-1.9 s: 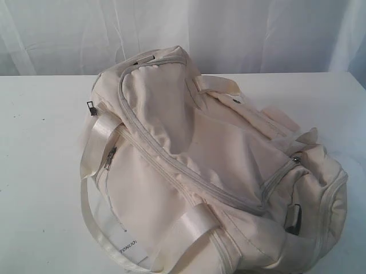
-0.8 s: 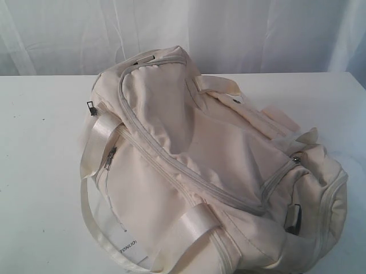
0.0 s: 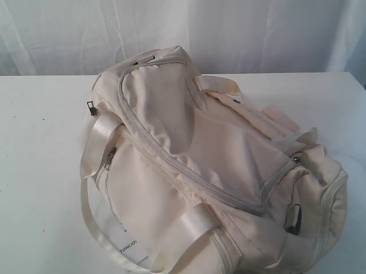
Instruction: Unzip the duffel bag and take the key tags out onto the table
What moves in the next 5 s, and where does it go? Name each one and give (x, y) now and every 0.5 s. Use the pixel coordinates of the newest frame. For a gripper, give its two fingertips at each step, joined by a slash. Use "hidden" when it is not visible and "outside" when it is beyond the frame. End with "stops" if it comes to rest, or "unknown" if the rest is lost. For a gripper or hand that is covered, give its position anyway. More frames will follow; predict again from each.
beige duffel bag: (205, 170) (205, 170) (205, 170) (205, 170) (204, 170) (203, 170) (202, 170) (199, 171) (180, 174) (163, 177) (160, 178)
robot's left gripper: outside outside (30, 38)/(55, 31) (43, 40)/(65, 35) (111, 47)/(138, 49) (139, 62)/(165, 62) (156, 81)/(159, 81) (146, 73)/(150, 74) (105, 69)/(109, 69) (88, 83)/(93, 83) (70, 138)/(75, 138)
robot's right gripper: outside (264, 116)/(264, 116) (258, 123)/(258, 123) (264, 136)/(267, 136) (280, 159)/(330, 167) (273, 188)/(317, 199) (285, 191)/(309, 198) (296, 191)/(297, 192) (293, 151)/(335, 159) (294, 190)/(304, 192) (290, 110)/(294, 110)

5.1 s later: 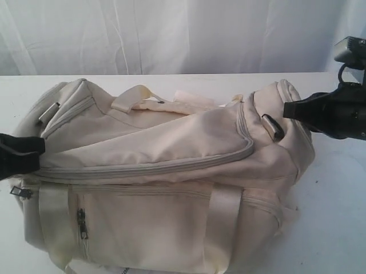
robot's left gripper: (68, 149)/(73, 149) (62, 165)/(67, 165) (66, 118)/(89, 117) (106, 76)/(122, 66) (161, 84)/(180, 77) (219, 141)/(241, 145) (242, 188)/(265, 200) (243, 203)/(265, 220) (259, 129)/(287, 139) (267, 97)/(295, 103) (251, 125)/(274, 126)
robot's right gripper: (287, 108)/(291, 109) (281, 113)/(285, 113) (279, 118)/(283, 118) (267, 126)/(294, 122) (265, 78)/(296, 77) (255, 100)/(283, 100) (269, 111)/(271, 111) (282, 141)/(284, 141) (284, 148)/(287, 149) (284, 148)/(287, 149) (287, 148)/(290, 148)

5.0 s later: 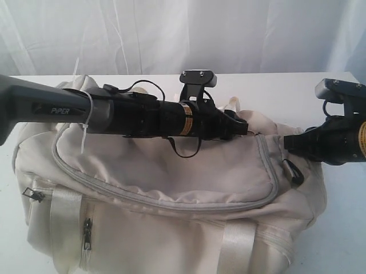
robot's left gripper: (251, 125)/(274, 126) (259, 137)/(281, 138) (265, 146)/(272, 147) (263, 127)/(265, 127) (261, 111)/(262, 110) (260, 87)/(261, 86) (260, 75)/(262, 74) (260, 74)/(262, 73) (261, 74)/(262, 73) (257, 71)/(258, 70) (256, 65)/(257, 64)
robot's right gripper: (287, 148)/(290, 148) (287, 148)/(290, 148) (288, 149)/(290, 149) (288, 149)/(291, 149) (277, 109)/(304, 107) (262, 80)/(281, 73) (245, 80)/(262, 69) (237, 92)/(256, 80) (240, 71)/(240, 71) (241, 82)/(258, 79) (235, 84)/(250, 86)

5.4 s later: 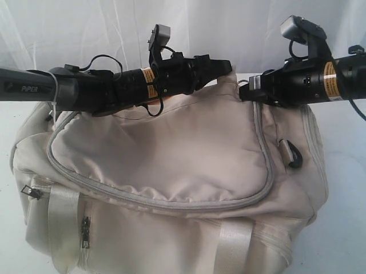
beige duffel bag: (165, 178) (165, 178) (165, 178) (165, 178) (165, 178) (165, 178) (165, 178) (165, 177) (164, 171) (164, 168) (164, 168)
robot's left gripper: (253, 64)/(254, 63) (255, 70)/(256, 69) (254, 71)/(255, 69) (254, 71)/(255, 70) (254, 71)/(256, 70) (254, 71)/(256, 70) (255, 73)/(256, 72) (254, 67)/(255, 66) (254, 38)/(255, 37) (257, 36)/(258, 35) (257, 37)/(258, 36)
robot's right gripper: (235, 93)/(241, 94) (235, 87)/(248, 88) (236, 81)/(248, 84) (241, 81)/(243, 82) (241, 71)/(241, 71) (243, 78)/(256, 79) (236, 80)/(248, 80) (253, 61)/(266, 62) (261, 66)/(274, 67) (252, 72)/(264, 73) (264, 112)/(277, 113)

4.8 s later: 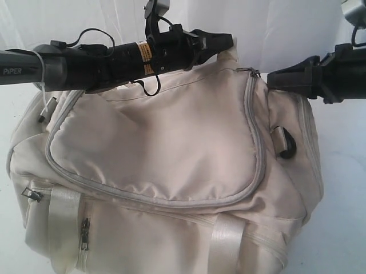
robot's right gripper: (263, 81)/(274, 82) (264, 114)/(277, 112) (279, 78)/(294, 74) (256, 95)/(271, 85) (235, 111)/(248, 93) (229, 113)/(241, 97) (226, 119)/(235, 107) (230, 114)/(240, 103) (254, 78)/(255, 77) (261, 64)/(262, 63) (248, 58)/(248, 58)

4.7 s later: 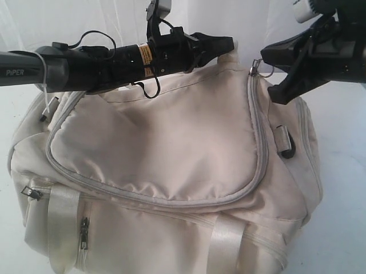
robot's right gripper: (260, 54)/(261, 54) (242, 60)/(242, 60) (247, 65)/(261, 57) (259, 60)/(281, 60) (257, 94)/(275, 99) (271, 96)/(291, 102) (259, 100)/(275, 111) (257, 91)/(271, 105) (257, 91)/(271, 105) (255, 81)/(260, 86) (255, 102)/(257, 102)

